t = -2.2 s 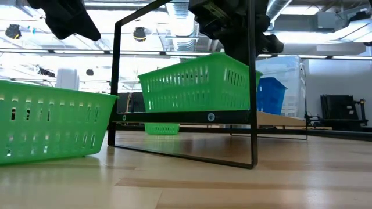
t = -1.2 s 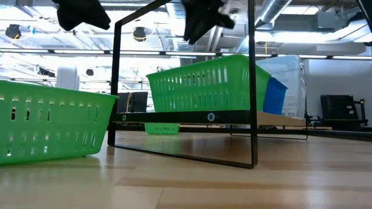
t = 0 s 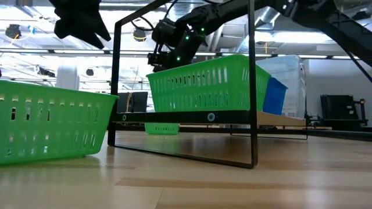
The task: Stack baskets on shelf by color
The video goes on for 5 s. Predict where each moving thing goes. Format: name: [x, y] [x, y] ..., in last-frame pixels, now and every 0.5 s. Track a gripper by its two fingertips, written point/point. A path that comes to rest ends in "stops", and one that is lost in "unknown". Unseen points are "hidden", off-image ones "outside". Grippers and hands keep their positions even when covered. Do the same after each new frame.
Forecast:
green slotted basket: [162, 124] [162, 124] [162, 124] [163, 121] [163, 118] [174, 62] [195, 15] [220, 4] [227, 6] [227, 9] [217, 15]
robot's left gripper: [104, 48]/[109, 41] [105, 49]/[111, 43] [105, 49]/[111, 43] [105, 49]/[111, 43] [105, 49]/[111, 43] [102, 40]/[108, 32] [101, 37]/[107, 29] [102, 35]/[109, 29] stops
robot's right gripper: [155, 101]/[160, 101] [156, 102]/[159, 101] [160, 115]/[162, 112] [166, 118]/[166, 117] [166, 106]/[166, 106] [177, 51]/[177, 51] outside outside outside outside outside

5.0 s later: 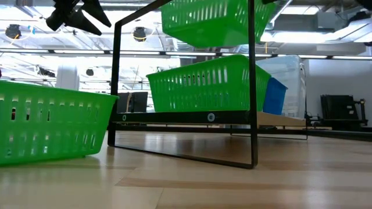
green slotted basket: [217, 15] [214, 24] [216, 32] [215, 35] [213, 39] [213, 42] [214, 46] [213, 50] [211, 55] [208, 60] [206, 63]
robot's right gripper: outside [259, 9]/[259, 9] [266, 14]/[266, 14] [270, 16]/[270, 16] [265, 25]/[265, 25] [261, 29]/[260, 29] [263, 32]/[259, 29] [265, 33]/[259, 30] [261, 32]/[255, 29] [254, 35]/[247, 32] [258, 34]/[239, 23]

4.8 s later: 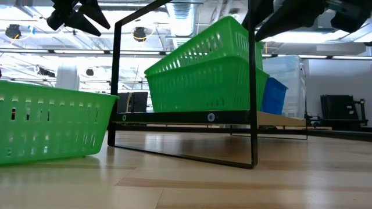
green slotted basket: [206, 63] [206, 64] [206, 70] [207, 77] stops
robot's left gripper: [101, 35]/[109, 29] [103, 35]/[110, 28] [103, 35]/[110, 28] [104, 35]/[111, 26] [107, 30]/[113, 18] [104, 31]/[108, 18] [96, 39]/[99, 28] stops
robot's right gripper: [254, 40]/[240, 32] [264, 19]/[242, 11] [248, 44]/[232, 35] [240, 11]/[230, 3] outside outside outside outside outside/[2, 8] [8, 35]/[14, 35] [46, 91]/[39, 79]

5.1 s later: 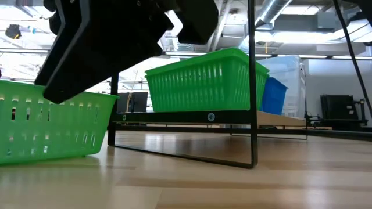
green slotted basket: [46, 122] [48, 122] [38, 92] [62, 27] hidden [212, 6] [210, 5] [207, 10] [205, 17] [204, 28] [204, 40]
robot's left gripper: [95, 40]/[97, 31] [95, 40]/[97, 31] [96, 40]/[98, 31] [96, 40]/[98, 31] [95, 35]/[99, 26] [94, 30]/[99, 20] [94, 30]/[101, 21] [95, 30]/[103, 22] stops
robot's right gripper: [56, 96]/[47, 84] [60, 95]/[57, 91] [48, 49]/[48, 49] outside outside outside outside outside outside outside [246, 1]/[246, 1]

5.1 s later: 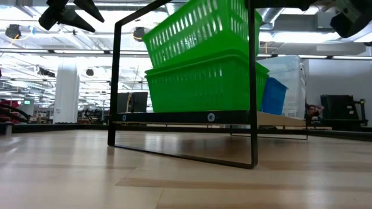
green slotted basket: [203, 42] [205, 52] [206, 63] [207, 73] stops
blue slotted basket: hidden hidden hidden hidden hidden hidden [42, 121] [72, 122] [81, 122] stops
robot's left gripper: [96, 31]/[104, 23] [96, 31]/[104, 23] [96, 31]/[104, 23] [71, 40]/[75, 24] outside outside [39, 128]/[39, 128] [135, 107]/[135, 107] [143, 81]/[143, 81] [49, 78]/[49, 78] [39, 115]/[39, 115]
robot's right gripper: [246, 3]/[246, 3] [250, 15]/[248, 13] [254, 19]/[245, 7] outside outside outside outside outside outside [197, 0]/[202, 2] [199, 3]/[203, 5]

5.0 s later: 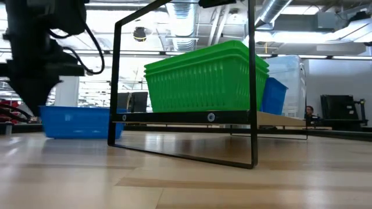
blue slotted basket: [83, 122] [122, 123] [139, 124] [139, 124] [142, 123] [151, 122] [158, 118] [161, 113] hidden hidden [134, 123]
robot's left gripper: [39, 115]/[39, 115] [94, 128]/[94, 128] [100, 130]/[100, 130] [99, 130]/[99, 130] [103, 128]/[103, 128] [104, 128]/[104, 128] [104, 127]/[104, 127] [111, 110]/[111, 110] [102, 88]/[102, 88] [98, 82]/[98, 82] [98, 83]/[98, 83]
robot's right gripper: [199, 3]/[203, 5] [187, 24]/[191, 27] [169, 78]/[177, 82] [164, 99]/[174, 101] [165, 110]/[176, 113] [168, 114]/[175, 116] [170, 111]/[170, 111] [177, 82]/[177, 82] [168, 79]/[168, 79] [161, 98]/[166, 100] [155, 100]/[165, 105]

